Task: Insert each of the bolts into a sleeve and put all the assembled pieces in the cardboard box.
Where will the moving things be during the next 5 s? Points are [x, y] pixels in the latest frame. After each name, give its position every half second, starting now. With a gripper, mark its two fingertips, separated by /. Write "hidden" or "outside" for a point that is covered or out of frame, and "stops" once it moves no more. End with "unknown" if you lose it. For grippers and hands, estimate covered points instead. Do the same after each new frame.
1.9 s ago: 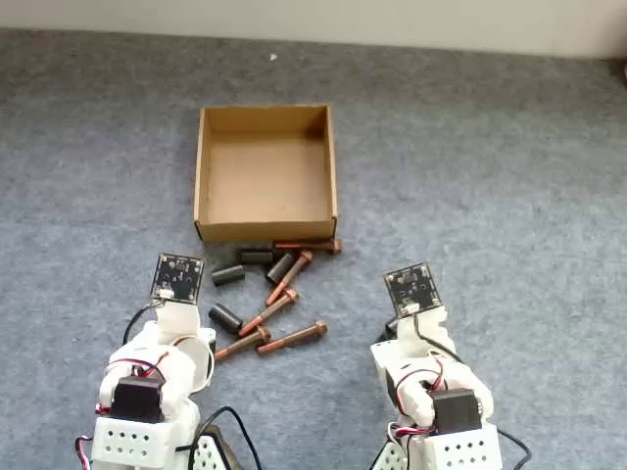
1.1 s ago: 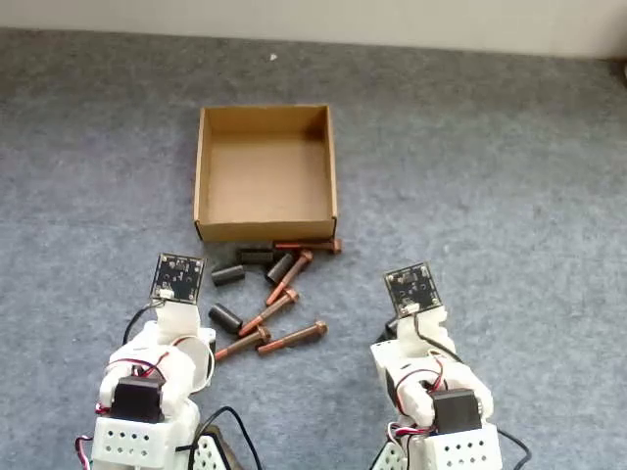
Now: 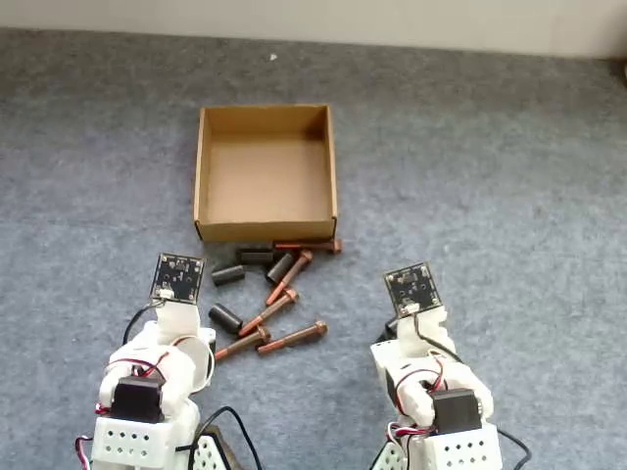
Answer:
black sleeve: [402, 320] [402, 320] [402, 320] [402, 320] [402, 320] [403, 322] [409, 295] [411, 285] [424, 286] [441, 289] [458, 291]
left gripper: [182, 331]/[192, 333] [182, 331]/[192, 333] [182, 331]/[192, 333] [182, 331]/[192, 333] [182, 331]/[192, 333] [182, 331]/[192, 333] [182, 331]/[192, 333] [179, 326]/[189, 328] [204, 320]/[216, 328] [240, 315]/[255, 332] [276, 310]/[293, 335]
right gripper: [406, 339]/[416, 336] [418, 329]/[432, 328] [428, 303]/[451, 306] [404, 303]/[434, 316] [396, 309]/[418, 326] [400, 311]/[415, 327] [403, 292]/[421, 301] [404, 285]/[423, 292] [416, 286]/[435, 294] [432, 287]/[451, 296] [449, 288]/[467, 298]

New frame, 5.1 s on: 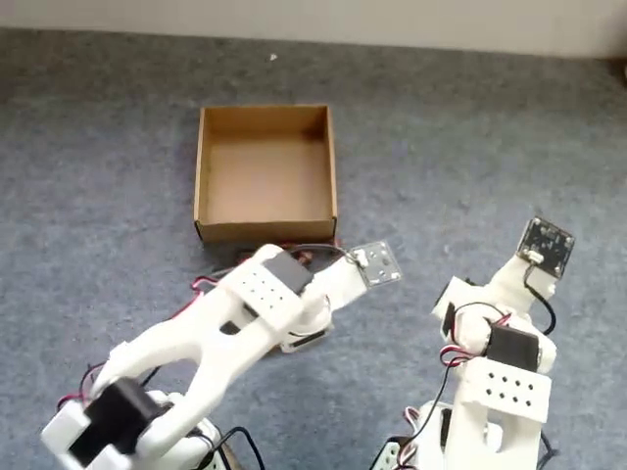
copper bolt: [293, 338] hidden hidden [225, 201] [209, 205] [208, 217] [241, 243] [247, 250] [251, 251] [260, 269] [310, 260]
copper bolt: hidden [234, 348] hidden [253, 347] stops
black sleeve: [465, 290] [468, 289] [468, 289] [404, 262] [330, 261] [286, 282] [276, 280] [275, 280] [272, 279] [270, 279] [313, 264]
left gripper: [284, 313]/[301, 339] [292, 326]/[299, 340] [297, 282]/[306, 294] [237, 216]/[256, 224] [189, 195]/[211, 193] [181, 205]/[203, 198] [218, 228]/[240, 221] [225, 233]/[246, 228] [230, 235]/[251, 229] [237, 255]/[264, 255] [174, 251]/[223, 245]
right gripper: [456, 287]/[473, 299] [458, 286]/[476, 298] [458, 286]/[476, 298] [393, 266]/[415, 267] [317, 269]/[342, 261] [273, 291]/[297, 276] [264, 291]/[288, 271] [263, 290]/[287, 270] [260, 291]/[283, 269] [260, 285]/[281, 261] [301, 270]/[324, 254]

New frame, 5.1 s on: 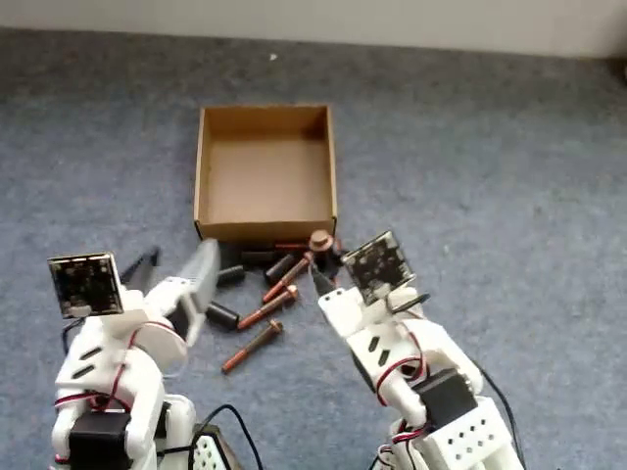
copper bolt: [322, 258] [295, 195] hidden [305, 189] hidden [318, 187] stops
black sleeve: [324, 260] [296, 194] hidden hidden hidden [317, 181] stops
left gripper: [158, 249]/[213, 241] [118, 267]/[138, 266] [110, 271]/[123, 271] [111, 271]/[124, 271] [111, 278]/[124, 278] [92, 290]/[106, 289] [86, 296]/[101, 293] [86, 296]/[101, 293] [86, 296]/[101, 293] [102, 291]/[117, 290] [152, 300]/[171, 310]
right gripper: [312, 266]/[335, 253] [287, 203]/[308, 191] [282, 177]/[303, 168] [284, 187]/[316, 177] [260, 232]/[294, 231] [216, 263]/[249, 264] [211, 272]/[244, 275] [212, 273]/[244, 279] [217, 273]/[239, 278] [222, 238]/[245, 236] [312, 252]/[333, 255]

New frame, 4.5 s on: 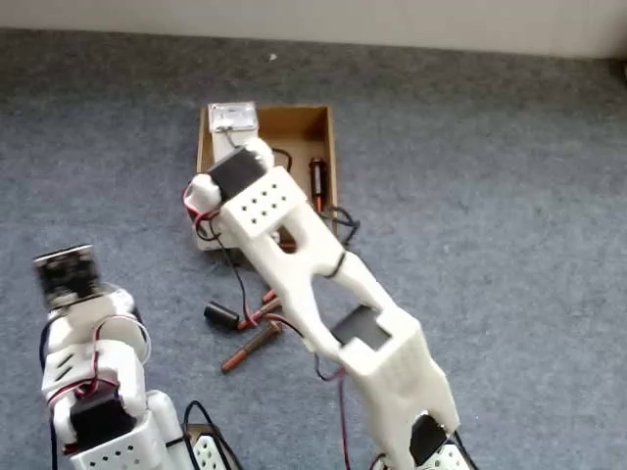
copper bolt: [253, 347] [253, 347] [253, 347] [253, 347] [253, 347] [257, 301] [262, 255] [265, 253] [271, 253] [279, 254] [273, 251]
black sleeve: hidden hidden hidden hidden hidden hidden [373, 274] [332, 283] [305, 286] [299, 283] [299, 285]
left gripper: [102, 291]/[117, 290] [152, 300]/[171, 310] [203, 309]/[226, 330] [242, 315]/[265, 340] [258, 331]/[268, 343] [254, 286]/[270, 296] [250, 242]/[272, 250] [246, 236]/[268, 237] [248, 234]/[270, 231] [258, 235]/[280, 232] [251, 232]/[272, 228]
right gripper: [222, 238]/[245, 236] [312, 252]/[333, 255] [401, 266]/[421, 273] [409, 272]/[429, 280] [413, 269]/[434, 278] [386, 272]/[410, 273] [360, 275]/[385, 268] [318, 284]/[343, 272] [289, 288]/[315, 271] [283, 287]/[308, 266] [282, 290]/[306, 268]

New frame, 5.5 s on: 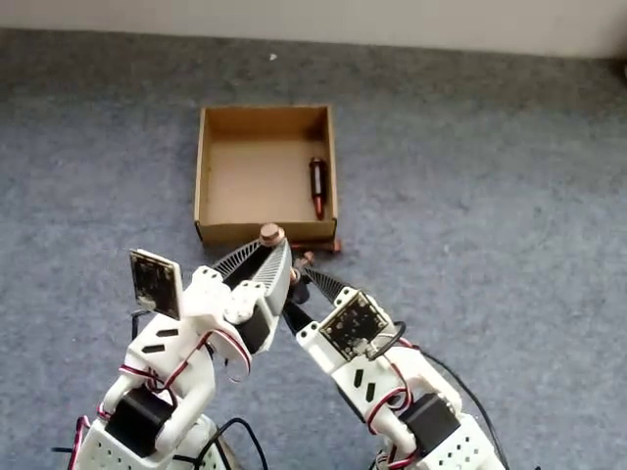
copper bolt: [282, 255] [295, 280] [320, 282] [325, 279] [295, 199] [302, 178] [292, 189] [283, 199] [279, 204] stops
black sleeve: [298, 285] [300, 286] [321, 288] [326, 285] [296, 206] [302, 182] [292, 192] [283, 202] [279, 206] stops
left gripper: [265, 240]/[286, 239] [268, 269]/[294, 274] [227, 270]/[259, 277] [159, 284]/[172, 288] [164, 300]/[177, 304] [161, 290]/[175, 295] stops
right gripper: [284, 297]/[305, 268] [291, 296]/[309, 270] [307, 288]/[333, 272] [313, 283]/[337, 274] [283, 208]/[307, 199] [290, 182]/[312, 175] [280, 216]/[307, 214] [270, 251]/[301, 253] [266, 265]/[298, 269] stops

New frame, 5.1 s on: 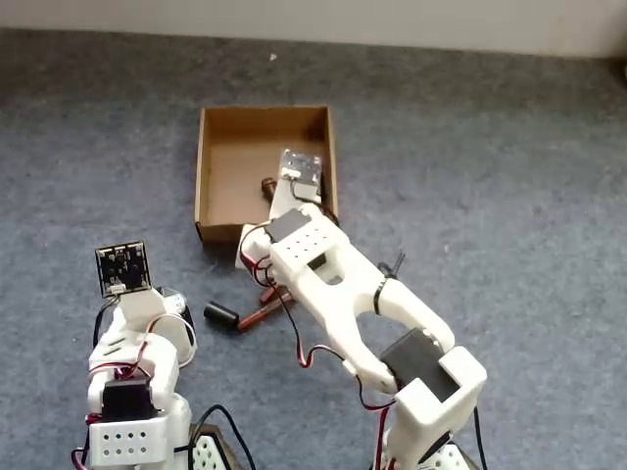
copper bolt: [268, 310] [269, 311] [269, 311] [270, 314] [273, 319] stops
copper bolt: [288, 279] [289, 280] [292, 284] [296, 289] [300, 294] [303, 299] [303, 299] [303, 299] [303, 299] [303, 299] hidden
black sleeve: hidden hidden hidden hidden hidden hidden [367, 238] [410, 227] [451, 228] [460, 225] [460, 225]
left gripper: [161, 289]/[175, 294] [161, 289]/[175, 294] [161, 289]/[175, 294] [161, 289]/[175, 294] [161, 289]/[175, 294] [160, 288]/[174, 294] [161, 283]/[174, 291] [194, 274]/[210, 288] [257, 276]/[277, 301] [299, 279]/[316, 302] [310, 289]/[318, 303]
right gripper: [265, 265]/[294, 272] [265, 264]/[292, 270] [270, 264]/[293, 272] [279, 261]/[300, 267] [299, 254]/[320, 255] [321, 247]/[343, 246] [357, 242]/[378, 246] [398, 229]/[419, 238] [439, 226]/[456, 240] [447, 222]/[464, 238] [447, 222]/[464, 238]

